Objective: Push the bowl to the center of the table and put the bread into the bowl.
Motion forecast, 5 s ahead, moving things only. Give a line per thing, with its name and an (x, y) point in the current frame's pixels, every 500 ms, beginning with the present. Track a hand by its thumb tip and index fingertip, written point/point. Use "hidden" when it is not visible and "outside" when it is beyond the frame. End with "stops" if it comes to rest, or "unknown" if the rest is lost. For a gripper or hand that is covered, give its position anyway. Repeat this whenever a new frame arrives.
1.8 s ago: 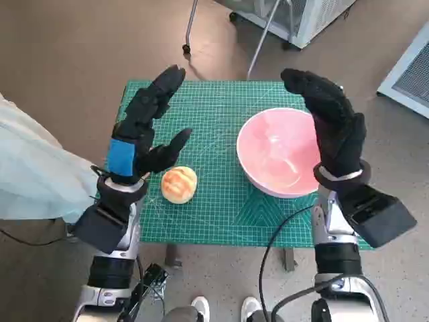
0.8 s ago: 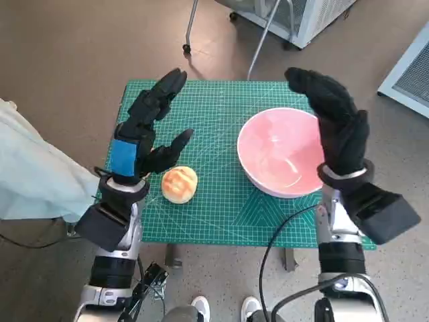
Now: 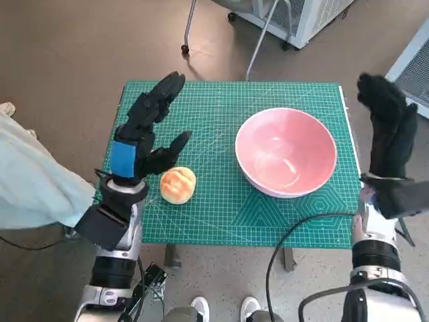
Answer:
pink bowl: (287, 152) (287, 152) (279, 154) (261, 157) (241, 158) (231, 158) stops
hand on the left: (190, 133)/(183, 76) (185, 132)/(180, 76) (180, 135)/(174, 80) (171, 140)/(166, 83) (158, 147)/(152, 92) (139, 156)/(131, 104) (106, 151)/(91, 101) (101, 144)/(87, 94) (119, 155)/(109, 104) (133, 165)/(126, 115) (142, 172)/(136, 126)
hand on the right: (414, 105)/(362, 78) (394, 115)/(355, 102) (368, 117)/(332, 112) (341, 114)/(306, 113) (323, 101)/(290, 100) (311, 86)/(280, 84) (329, 75)/(273, 55) (340, 107)/(265, 63) (328, 124)/(258, 72) (314, 131)/(251, 76) (308, 135)/(249, 80)

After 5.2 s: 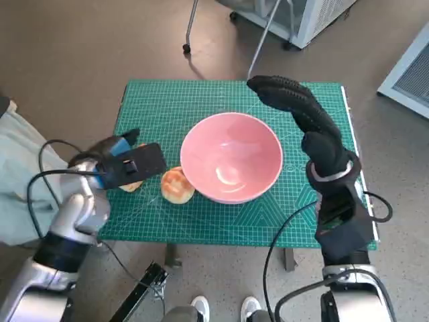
long ridged bread loaf: (135, 167) (137, 166) (137, 164) (132, 140) (132, 89) (187, 114) (207, 140) (213, 156) (221, 170) (225, 172) (225, 172)
hand on the left: (145, 175)/(139, 131) (150, 176)/(147, 138) (151, 174)/(151, 139) (151, 148)/(151, 116) (149, 109)/(153, 59) (195, 132)/(217, 92) (213, 157)/(241, 126) (210, 173)/(244, 135) (200, 176)/(237, 120) (172, 184)/(201, 121) (156, 200)/(177, 138)
hand on the right: (307, 136)/(249, 82) (305, 139)/(247, 85) (306, 138)/(248, 84) (309, 136)/(250, 83) (312, 135)/(252, 81) (313, 135)/(253, 81) (318, 135)/(258, 79) (322, 137)/(263, 81) (326, 137)/(267, 81) (332, 136)/(272, 80) (335, 137)/(273, 81)

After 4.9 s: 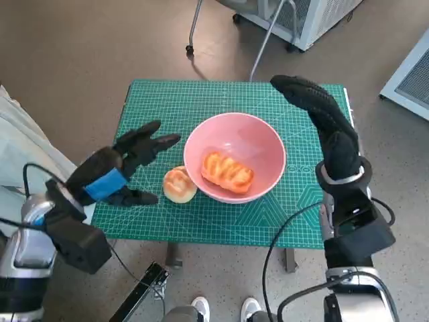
round bread bun: (178, 185) (178, 185) (178, 185) (176, 184) (167, 181) (157, 178) (112, 132) (145, 117) (196, 141) (221, 160) (210, 158)
hand on the left: (157, 199)/(180, 137) (158, 205)/(171, 144) (172, 210)/(180, 153) (179, 202)/(184, 151) (173, 199)/(178, 157) (166, 195)/(172, 163) (130, 151)/(128, 116) (160, 141)/(162, 104) (203, 163)/(217, 131) (225, 181)/(248, 147) (220, 171)/(243, 121)
hand on the right: (334, 137)/(273, 81) (337, 136)/(275, 81) (346, 134)/(281, 79) (349, 135)/(283, 79) (350, 135)/(282, 79) (350, 135)/(282, 79) (346, 135)/(278, 79) (343, 135)/(275, 80) (337, 135)/(268, 81) (333, 136)/(264, 83) (334, 138)/(266, 85)

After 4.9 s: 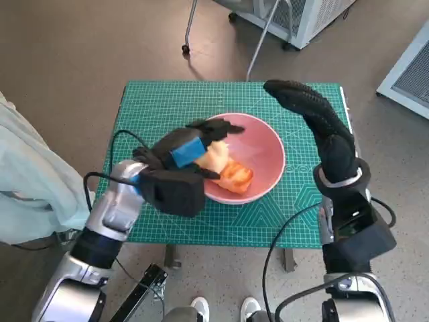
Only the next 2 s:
hand on the left: (219, 176)/(243, 129) (225, 147)/(241, 88) (208, 133)/(202, 56) (192, 135)/(170, 47) (188, 134)/(168, 50)
hand on the right: (334, 139)/(265, 85) (335, 135)/(267, 83) (340, 125)/(273, 68) (336, 111)/(265, 51) (326, 105)/(251, 49)

